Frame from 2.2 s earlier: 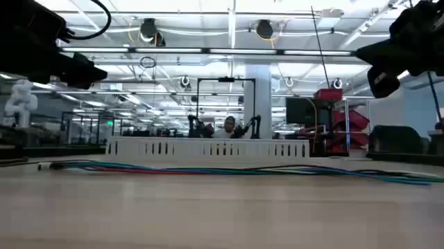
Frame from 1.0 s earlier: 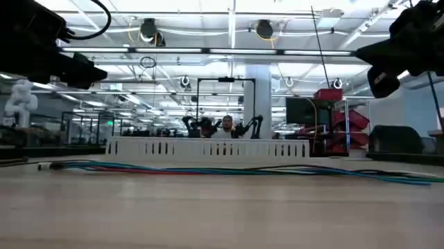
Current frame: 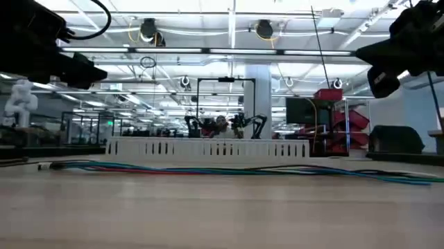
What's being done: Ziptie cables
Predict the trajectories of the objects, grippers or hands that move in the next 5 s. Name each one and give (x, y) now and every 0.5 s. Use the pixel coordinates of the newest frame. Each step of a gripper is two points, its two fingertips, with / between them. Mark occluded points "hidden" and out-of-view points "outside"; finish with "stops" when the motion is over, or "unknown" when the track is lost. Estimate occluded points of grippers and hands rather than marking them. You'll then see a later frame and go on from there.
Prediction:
black zip tie: (28, 163) (28, 163) (28, 163) (28, 163) (28, 163) (28, 163) (28, 163) (28, 163) (52, 146) (77, 128) (101, 111)
left gripper: (107, 75)/(94, 64) (98, 54)/(98, 29) (91, 40)/(102, 0) (93, 49)/(107, 3) (126, 59)/(117, 39) (130, 87)/(132, 62) (85, 141)/(94, 129) (65, 164)/(74, 162) (100, 125)/(106, 122) (134, 86)/(138, 83) (169, 48)/(171, 44)
right gripper: (355, 54)/(358, 51) (354, 41)/(356, 38) (350, 36)/(353, 33) (340, 63)/(343, 60) (337, 66)/(340, 62) (284, 60)/(287, 57) (286, 102)/(289, 99) (286, 102)/(289, 98) (275, 95)/(283, 86) (264, 88)/(277, 74) (253, 82)/(271, 62)

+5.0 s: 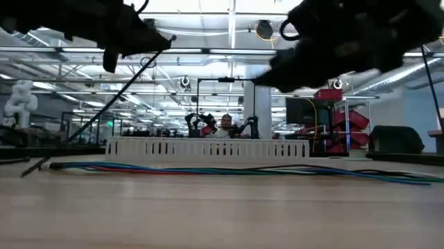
black zip tie: (101, 111) (86, 131) (76, 146) (87, 149) (118, 151) (149, 153) (158, 153) (167, 154) (185, 157) (204, 159) (214, 156)
multicolored cable bundle: (232, 171) (232, 171) (235, 171) (248, 170) (255, 168) (262, 166) (268, 168) (269, 169) (262, 169) (256, 169) (237, 172)
left gripper: (169, 48)/(171, 44) (150, 87)/(152, 83) (141, 104)/(143, 100) (145, 106)/(147, 102) (161, 108)/(163, 104) (177, 110)/(179, 106) (185, 113)/(187, 109) (199, 110)/(201, 106) (225, 98)/(227, 94) (249, 86)/(251, 82) (244, 80)/(248, 77)
right gripper: (253, 82)/(271, 62) (151, 128)/(147, 121) (122, 170)/(116, 166) (141, 167)/(137, 164) (156, 151)/(152, 147) (170, 134)/(168, 131) (188, 141)/(185, 137) (220, 137)/(216, 133) (271, 109)/(268, 104) (321, 85)/(318, 79) (354, 77)/(351, 69)

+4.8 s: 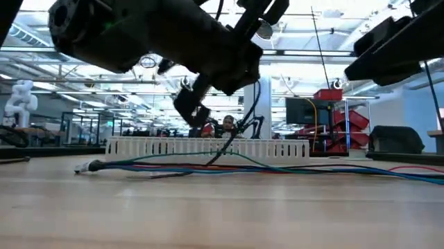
black zip tie: (218, 155) (207, 158) (227, 173) (237, 182) (271, 186) (290, 187) (284, 187) (277, 187) (269, 184) (264, 179) (278, 170)
multicolored cable bundle: (255, 169) (210, 177) (222, 197) (246, 206) (289, 203) (314, 201) (316, 202) (316, 202) (312, 201) (307, 200) (297, 199)
left gripper: (256, 80)/(259, 77) (227, 81)/(231, 78) (236, 86)/(240, 82) (253, 100)/(256, 94) (277, 106)/(280, 101) (289, 104)/(293, 98) (289, 105)/(293, 100) (289, 111)/(293, 104) (288, 109)/(292, 102) (291, 98)/(296, 91) (287, 72)/(292, 66)
right gripper: (348, 78)/(345, 71) (364, 76)/(360, 68) (415, 94)/(398, 59) outside outside outside outside outside outside outside (435, 147)/(424, 131)

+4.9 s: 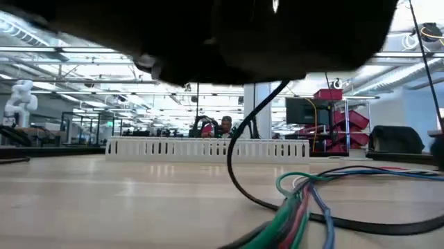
black zip tie: (277, 178) (280, 138) (239, 142) (252, 141) (259, 135) (266, 134) (257, 135) (263, 134) (261, 132) (260, 131) (257, 129)
multicolored cable bundle: (304, 199) (267, 201) (219, 193) (219, 193) (223, 194) (227, 193) (224, 193) (225, 194) (226, 194) (224, 194) (221, 194)
left gripper: (298, 77)/(304, 72) (239, 50)/(243, 40) (203, 95)/(207, 88) (229, 90)/(233, 82) (235, 81)/(239, 72) (245, 76)/(248, 68) (252, 76)/(255, 68) (252, 75)/(254, 67) (253, 76)/(256, 68) (255, 77)/(258, 68) (249, 76)/(252, 67)
right gripper: (443, 166)/(436, 149) (404, 71)/(378, 59) (297, 109)/(280, 102) (320, 120)/(302, 115) (330, 109)/(311, 98) (334, 113)/(314, 101) (322, 137)/(304, 124) (333, 135)/(314, 120) (327, 130)/(309, 117) (323, 128)/(305, 115) (322, 127)/(304, 114)

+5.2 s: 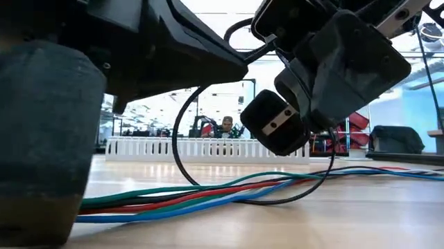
black zip tie: (255, 129) (257, 128) (264, 128) (265, 126) (261, 125) (259, 127) (260, 127) (259, 126) (258, 126) (258, 125) (267, 123)
left gripper: (244, 75)/(247, 66) (246, 74)/(249, 66) (240, 74)/(242, 66) (238, 75)/(241, 66) (243, 76)/(246, 67) (249, 76)/(252, 67) (254, 75)/(257, 67) (256, 74)/(259, 66) (257, 74)/(260, 65) (257, 73)/(260, 64) (266, 71)/(268, 63)
right gripper: (322, 127)/(304, 114) (320, 121)/(302, 108) (335, 111)/(316, 102) (338, 103)/(319, 97) (328, 107)/(310, 99) (323, 121)/(305, 109) (322, 120)/(304, 108) (321, 123)/(303, 111) (319, 128)/(301, 115) (319, 130)/(302, 116) (328, 120)/(309, 109)

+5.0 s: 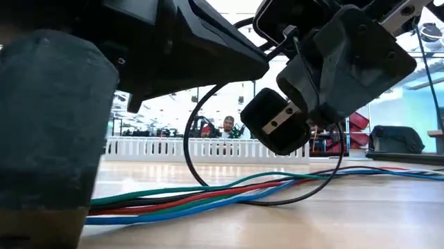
black zip tie: (267, 123) (295, 122) (325, 118) (300, 117) (300, 118) (294, 117) (284, 123) (278, 126) (272, 128) (266, 130) (266, 134)
multicolored cable bundle: (223, 194) (226, 194) (234, 190) (235, 188) (235, 188) (230, 184) (231, 185) (230, 190) (225, 190) stops
left gripper: (266, 71)/(268, 63) (284, 67)/(288, 57) (310, 75)/(313, 66) (310, 79)/(313, 71) (302, 84)/(305, 75) (294, 83)/(297, 75) (285, 89)/(288, 81) (286, 87)/(289, 78) (292, 89)/(295, 80) stops
right gripper: (328, 120)/(309, 109) (365, 95)/(344, 102) (395, 77)/(364, 100) (353, 80)/(332, 98) (355, 77)/(334, 98) (351, 75)/(330, 95) (357, 86)/(332, 108) (366, 93)/(334, 120) (352, 76)/(323, 99) (340, 68)/(319, 79) (330, 71)/(308, 78)

